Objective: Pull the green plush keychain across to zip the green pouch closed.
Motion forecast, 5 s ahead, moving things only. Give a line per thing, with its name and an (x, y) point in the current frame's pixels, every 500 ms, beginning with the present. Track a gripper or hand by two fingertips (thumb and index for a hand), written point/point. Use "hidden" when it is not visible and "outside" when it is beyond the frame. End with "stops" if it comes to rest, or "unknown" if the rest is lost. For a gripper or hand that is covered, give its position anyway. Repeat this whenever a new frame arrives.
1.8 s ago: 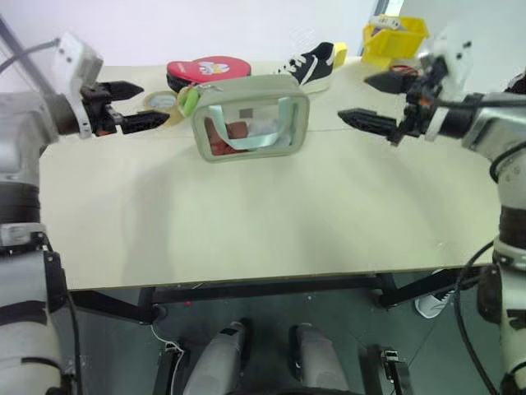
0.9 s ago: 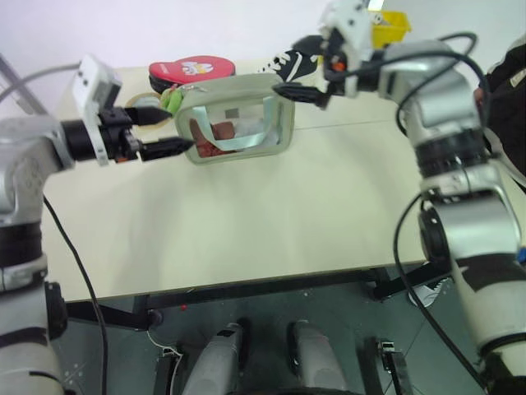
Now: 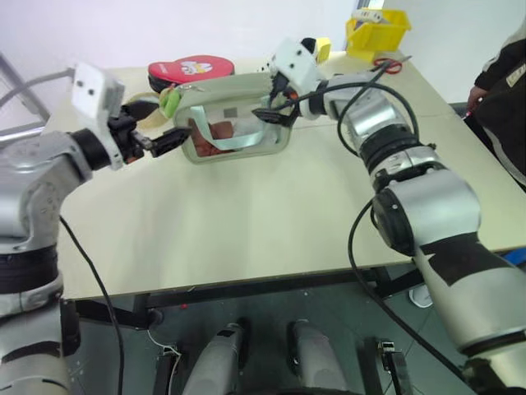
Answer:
green pouch with clear window: (233, 117) (235, 116) (248, 127) (264, 140) (269, 150) (267, 154) (264, 154) (264, 149) stops
green plush keychain: (169, 101) hidden hidden (195, 128) (196, 142) (197, 144) (196, 139) (198, 127) stops
left gripper: (159, 105)/(192, 130) (212, 83)/(235, 114) (238, 90)/(252, 112) (258, 105)/(262, 113) (262, 122)/(264, 145) (211, 116)/(220, 147) (176, 123)/(191, 151) (177, 132)/(194, 159) (180, 128)/(197, 155) (165, 123)/(184, 144) (163, 123)/(184, 138)
right gripper: (267, 83)/(251, 111) (298, 102)/(284, 136) (311, 106)/(295, 140) (320, 106)/(300, 139) (319, 106)/(299, 140) (296, 110)/(284, 148) (275, 125)/(268, 148) (267, 134)/(262, 139) (270, 121)/(263, 136) (300, 119)/(291, 143) (318, 129)/(311, 144)
human hand: (469, 106)/(468, 114) outside outside outside (459, 98)/(460, 104) (466, 103)/(468, 109) (478, 114)/(479, 121) (484, 122)/(486, 128) outside outside outside

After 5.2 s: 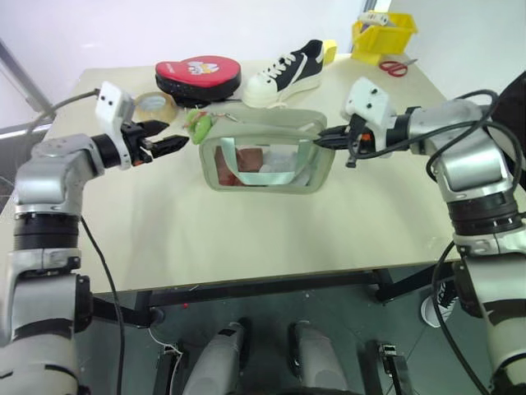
green plush keychain: (199, 126) (200, 128) (202, 131) (231, 117) (247, 117) (249, 118) (247, 118) (253, 115) (256, 114) (256, 114) hidden
left gripper: (169, 124)/(190, 138) (179, 115)/(200, 126) (198, 126)/(201, 130) (228, 109)/(230, 114) (203, 76)/(221, 104) (192, 95)/(208, 119) (204, 137)/(210, 144) (208, 134)/(215, 142) (212, 133)/(218, 141) (214, 134)/(220, 141) (219, 134)/(224, 142)
right gripper: (318, 134)/(312, 142) (318, 142)/(313, 150) (318, 141)/(313, 149) (317, 138)/(312, 146) (316, 137)/(311, 145) (315, 136)/(310, 145) (311, 136)/(307, 144) (289, 110)/(284, 136) (253, 93)/(247, 128) (287, 116)/(280, 127) (366, 130)/(364, 134)
human hand: outside outside outside outside (481, 111)/(482, 118) (480, 114)/(482, 121) (479, 120)/(480, 128) (479, 122)/(480, 131) (478, 123)/(478, 132) (481, 122)/(482, 130) (491, 120)/(492, 127)

